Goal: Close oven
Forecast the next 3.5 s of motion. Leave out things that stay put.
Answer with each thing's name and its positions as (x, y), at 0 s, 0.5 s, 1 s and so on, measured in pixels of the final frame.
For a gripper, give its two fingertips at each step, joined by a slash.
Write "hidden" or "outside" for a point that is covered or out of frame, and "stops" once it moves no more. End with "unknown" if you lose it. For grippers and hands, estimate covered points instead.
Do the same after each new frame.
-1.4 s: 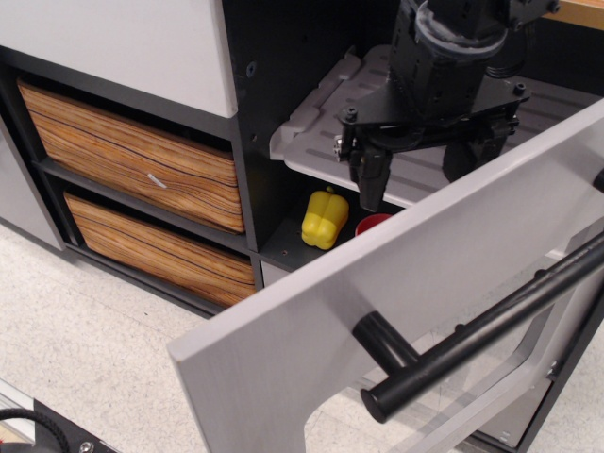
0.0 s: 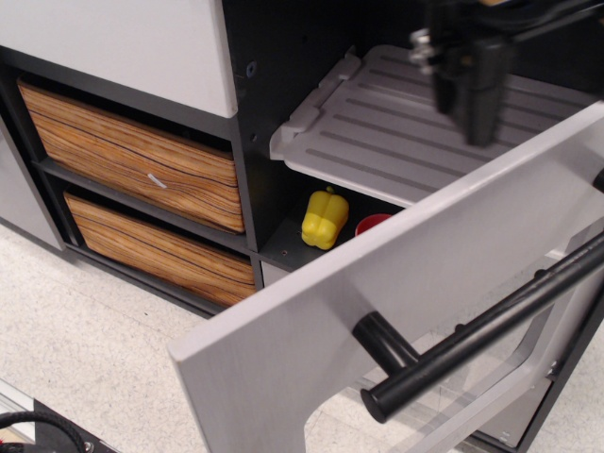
gray oven door with window and black handle: (412, 344) (412, 344) (412, 344) (402, 326) (385, 265) (388, 199) (406, 174) (414, 167)
black robot gripper: (480, 144)/(602, 118) (549, 303)/(602, 264) (577, 403)/(602, 355) (518, 386)/(595, 338) (451, 321)/(544, 277) (393, 237)/(485, 199) (360, 164)/(445, 128) (345, 146)/(425, 111)

